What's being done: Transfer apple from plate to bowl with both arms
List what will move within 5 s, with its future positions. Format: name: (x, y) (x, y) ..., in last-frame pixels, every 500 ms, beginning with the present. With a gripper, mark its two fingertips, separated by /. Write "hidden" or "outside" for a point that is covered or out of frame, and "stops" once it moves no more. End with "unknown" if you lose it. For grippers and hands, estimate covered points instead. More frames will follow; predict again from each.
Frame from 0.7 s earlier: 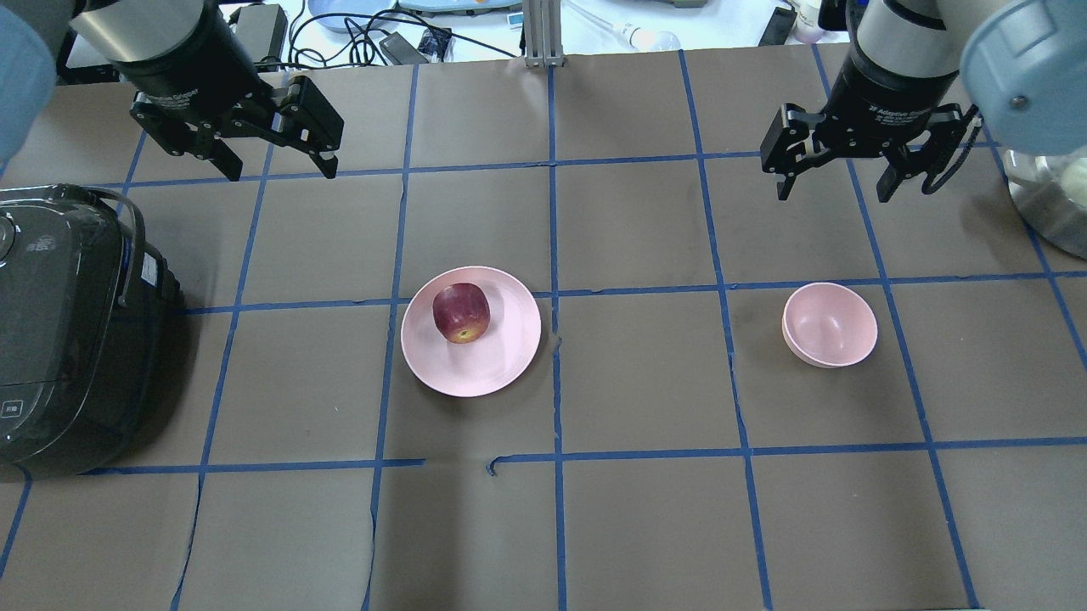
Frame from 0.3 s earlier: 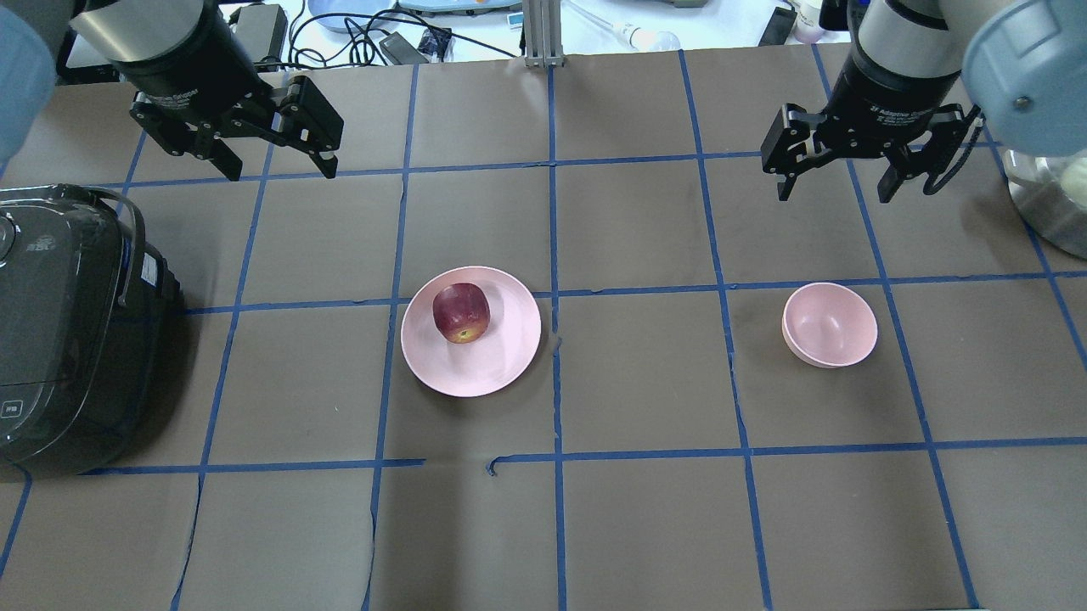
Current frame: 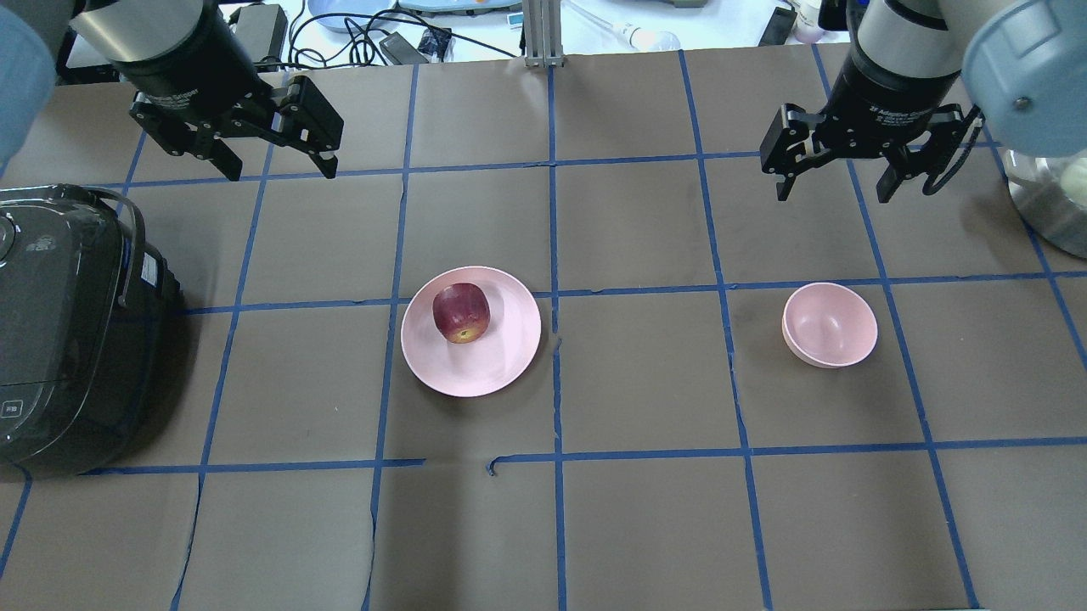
red apple: (460, 312) (460, 312) (460, 312) (460, 312) (460, 312) (460, 312) (460, 312) (460, 312) (460, 312) (463, 306) (480, 287)
robot's left gripper: (243, 175)/(331, 171) (243, 175)/(331, 172) (242, 175)/(330, 172) (243, 175)/(330, 171) (237, 177)/(325, 175) (306, 229)/(389, 211) (396, 300)/(464, 274) (424, 335)/(483, 310) (435, 330)/(491, 306) (441, 323)/(489, 302) (454, 300)/(501, 275)
robot's right gripper: (783, 194)/(875, 196) (782, 195)/(874, 197) (783, 196)/(874, 198) (785, 197)/(876, 198) (784, 197)/(876, 198) (792, 198)/(880, 200) (818, 236)/(890, 226) (849, 297)/(914, 291) (845, 333)/(905, 331) (854, 342)/(880, 341) (847, 322)/(851, 322)

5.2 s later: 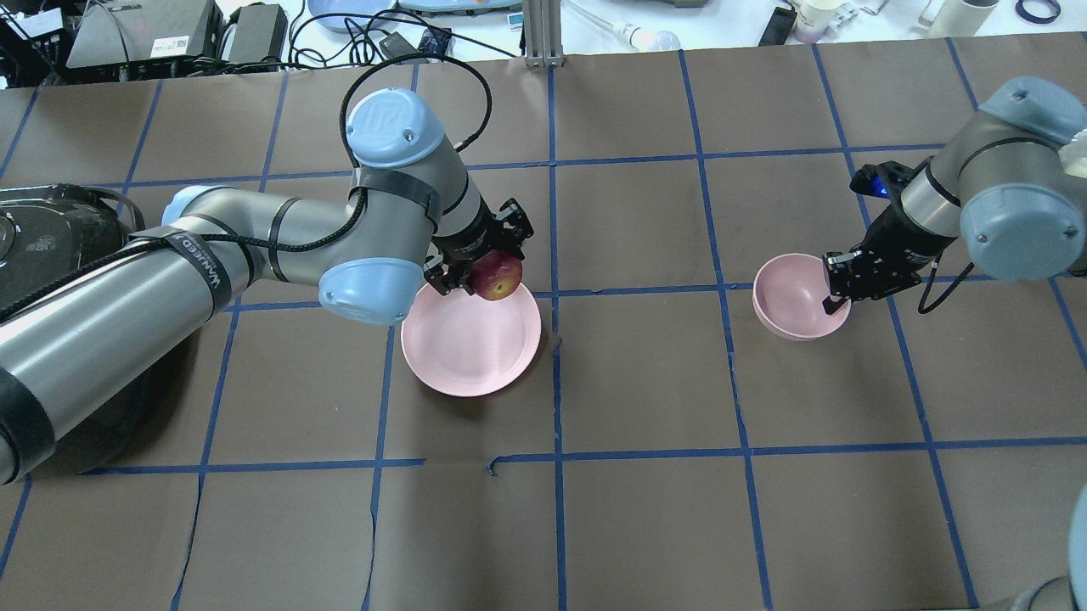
red apple: (494, 273) (539, 260) (580, 257) (610, 275) (632, 302) (652, 327) (651, 323) (647, 336) stops
small pink bowl: (800, 297) (729, 304) (666, 323) (646, 329) stops
robot's left gripper: (474, 288)/(518, 256) (537, 274)/(571, 227) (577, 280)/(606, 228) (610, 312)/(639, 261) (631, 341)/(662, 292) (636, 354)/(666, 308) (639, 341)/(671, 293) (628, 296)/(667, 237) (601, 250)/(649, 183) (448, 245)/(525, 199) (302, 189)/(393, 183)
robot's right gripper: (827, 309)/(831, 309) (728, 315)/(731, 315) (678, 340)/(682, 341) (675, 318)/(706, 325) (757, 246)/(824, 259) (801, 211)/(875, 222) (819, 207)/(901, 220) (812, 202)/(900, 210) (778, 208)/(867, 212) (777, 212)/(866, 216) (785, 180)/(878, 183)

